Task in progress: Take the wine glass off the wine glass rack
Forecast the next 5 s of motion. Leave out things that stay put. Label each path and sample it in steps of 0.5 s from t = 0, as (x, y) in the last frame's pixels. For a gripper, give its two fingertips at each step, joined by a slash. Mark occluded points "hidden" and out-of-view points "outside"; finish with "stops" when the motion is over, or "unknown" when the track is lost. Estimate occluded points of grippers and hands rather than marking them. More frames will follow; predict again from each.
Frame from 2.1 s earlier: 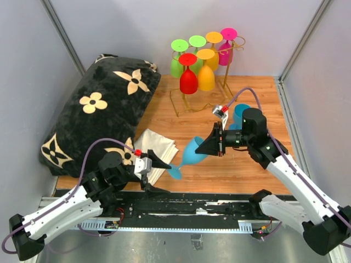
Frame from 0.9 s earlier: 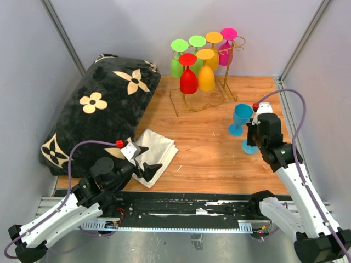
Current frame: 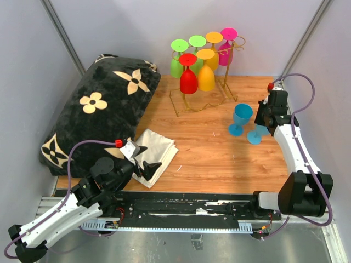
robot's right gripper: (258, 119)/(259, 119) (256, 115)/(258, 115) (256, 112)/(258, 113) (256, 111)/(259, 111) (255, 113)/(256, 113) (254, 112)/(255, 112) (255, 108)/(258, 109) (244, 87)/(252, 89) (220, 75)/(227, 81) (212, 63)/(216, 70) (214, 59)/(217, 67)

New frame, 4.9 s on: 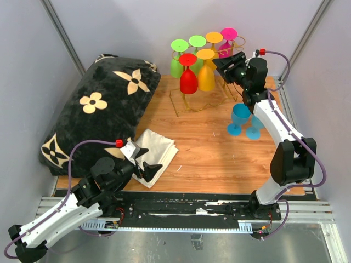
yellow wine glass: (206, 72) (206, 72) (206, 72) (206, 71) (206, 68) (207, 64) (209, 64) (211, 66) (210, 89) (208, 107) (206, 116)
robot's left gripper: (148, 150)/(162, 164) (148, 150)/(162, 164) (148, 150)/(162, 164) (149, 150)/(162, 164) (149, 151)/(163, 165) (149, 151)/(163, 165) (149, 151)/(163, 165) (148, 150)/(162, 164) (143, 133)/(160, 146) (162, 128)/(175, 133) (185, 135)/(192, 140)
robot's right gripper: (213, 60)/(217, 67) (213, 50)/(216, 57) (211, 54)/(214, 59) (212, 54)/(213, 56) (211, 53)/(211, 53) (212, 50)/(212, 50) (215, 51)/(215, 51) (215, 53)/(215, 53) (218, 73)/(218, 73) (216, 121)/(217, 120) (211, 129)/(211, 129)

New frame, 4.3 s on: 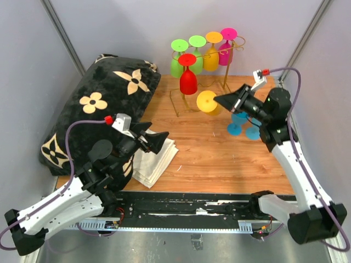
yellow wine glass: (210, 103) (207, 112) (205, 121) (202, 130) (205, 130) (205, 130) (200, 136) (192, 147) (191, 155) (193, 161) (194, 163)
robot's left gripper: (152, 123)/(168, 131) (174, 131)/(184, 136) (194, 137)/(199, 140) (199, 138)/(199, 138) (200, 139)/(201, 140) (203, 142)/(204, 144) (204, 146)/(204, 147) (187, 176)/(187, 177) (186, 185)/(186, 185) (183, 187)/(183, 187) (182, 188)/(181, 188)
robot's right gripper: (214, 98)/(215, 98) (213, 126)/(213, 126) (210, 130)/(211, 130) (210, 130)/(210, 130) (209, 132)/(209, 131) (209, 133)/(209, 132) (209, 138)/(211, 134) (208, 131)/(217, 126) (201, 140)/(203, 133) (198, 152)/(198, 148) (196, 152)/(196, 151)

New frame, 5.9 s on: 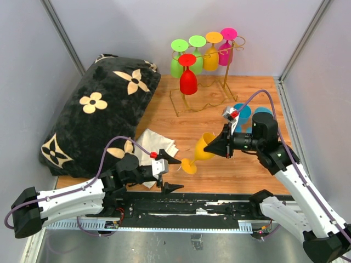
yellow wine glass: (201, 151) (232, 140) (242, 140) (252, 139) (255, 139) stops
robot's left gripper: (181, 163)/(184, 186) (177, 149)/(186, 170) (174, 145)/(185, 164) (173, 144)/(184, 163) (174, 145)/(185, 164) (174, 146)/(186, 164) (173, 145)/(185, 163) (166, 137)/(183, 147) (156, 134)/(172, 136) (152, 135)/(168, 137) (150, 136)/(166, 139)
robot's right gripper: (204, 149)/(204, 148) (227, 135)/(227, 135) (234, 134)/(235, 133) (249, 134)/(250, 134) (250, 131)/(251, 131) (252, 131)/(255, 131) (251, 129)/(256, 129) (240, 119)/(251, 120) (224, 98)/(231, 101) (205, 74)/(213, 79) (197, 63)/(204, 68)

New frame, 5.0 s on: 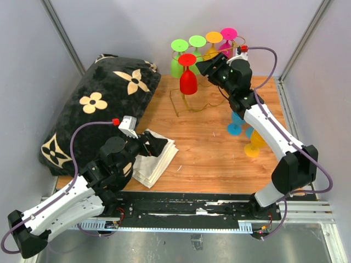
red wine glass: (188, 76) (188, 76) (188, 76) (189, 75) (191, 73) (192, 72) (192, 71) (192, 71) (196, 74) (197, 89) (204, 119)
robot's left gripper: (150, 136)/(166, 139) (150, 136)/(166, 139) (150, 136)/(165, 139) (149, 137)/(165, 139) (149, 137)/(165, 140) (149, 137)/(165, 140) (149, 137)/(165, 140) (149, 137)/(165, 140) (149, 138)/(165, 140) (152, 137)/(166, 140) (163, 138)/(175, 141)
robot's right gripper: (197, 63)/(205, 69) (195, 57)/(200, 62) (194, 57)/(197, 61) (193, 56)/(196, 59) (194, 58)/(195, 58) (193, 57)/(193, 57) (194, 53)/(194, 54) (196, 55)/(196, 55) (199, 58)/(199, 58) (200, 73)/(200, 73) (207, 113)/(208, 113)

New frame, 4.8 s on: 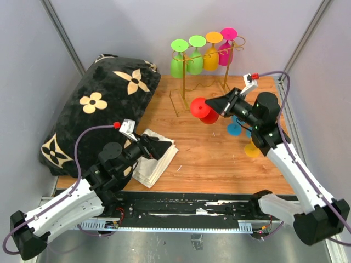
red wine glass: (205, 111) (202, 136) (200, 140) (201, 140) (199, 141) (198, 139) (197, 138) (197, 137) (197, 139) (195, 146) (194, 153)
robot's left gripper: (158, 138)/(171, 141) (176, 138)/(184, 142) (184, 140)/(189, 143) (190, 143)/(192, 145) (192, 145)/(193, 146) (193, 146)/(193, 146) (192, 147)/(193, 148) (195, 149)/(197, 152) (198, 149)/(199, 151) (199, 154)/(199, 154) (191, 181)/(191, 182)
robot's right gripper: (206, 100)/(206, 101) (204, 127)/(204, 127) (202, 132)/(202, 132) (201, 133)/(201, 133) (201, 134)/(201, 134) (201, 135)/(202, 135) (201, 139)/(201, 139) (203, 138)/(203, 137) (202, 139)/(202, 139) (204, 138)/(208, 131) (206, 133)/(216, 127)

